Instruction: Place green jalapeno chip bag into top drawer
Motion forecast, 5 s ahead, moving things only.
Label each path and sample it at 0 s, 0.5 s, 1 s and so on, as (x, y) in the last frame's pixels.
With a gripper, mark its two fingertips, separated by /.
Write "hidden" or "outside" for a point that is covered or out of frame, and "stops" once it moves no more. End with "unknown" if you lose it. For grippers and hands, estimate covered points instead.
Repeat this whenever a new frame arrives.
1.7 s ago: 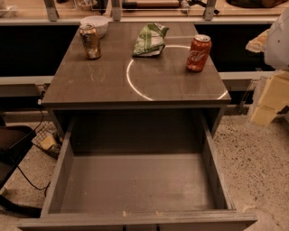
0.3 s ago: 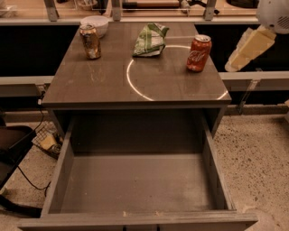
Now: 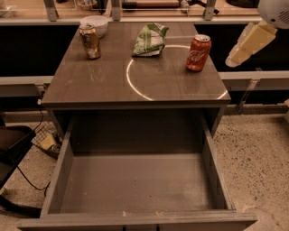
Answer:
robot gripper with yellow fingers: (230, 65)/(229, 56) (217, 59)/(217, 50) (200, 53)/(201, 45) (182, 49)/(183, 41) (164, 44)/(166, 37) (154, 51)/(158, 34) (146, 55)/(156, 32) (141, 55)/(154, 31) (140, 53)/(152, 30) (140, 51)/(151, 31) (141, 48)/(150, 33)

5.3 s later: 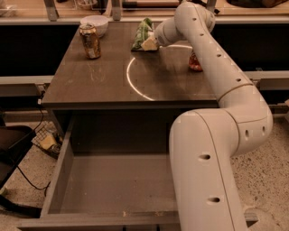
green jalapeno chip bag: (145, 36) (145, 36) (145, 35) (145, 32) (145, 21) (148, 14) (155, 9) (163, 2) (170, 0) (177, 9) (182, 34)
robot gripper with yellow fingers: (142, 46)/(149, 35) (143, 45)/(148, 36) (143, 44)/(147, 37) (143, 41)/(147, 34) (144, 31)/(148, 23) (148, 23)/(152, 15) (154, 17)/(158, 9) (162, 6)/(166, 2) (170, 2)/(174, 0) (177, 13)/(182, 9) (180, 46)/(187, 35)

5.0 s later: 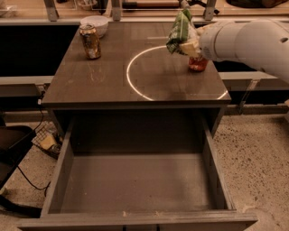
green jalapeno chip bag: (182, 34) (180, 33) (174, 34) (172, 48) (179, 84) (186, 120) (182, 147) (176, 146) (170, 149) (164, 153) (157, 157)
robot gripper with yellow fingers: (180, 46)/(187, 35) (178, 45)/(185, 34) (173, 48)/(180, 34) (173, 64)/(180, 47) (180, 102)/(187, 84) (186, 139)/(195, 122) (183, 165)/(191, 149) (178, 163)/(185, 147) (172, 163)/(178, 148) (166, 166)/(171, 152) (159, 168)/(164, 155)

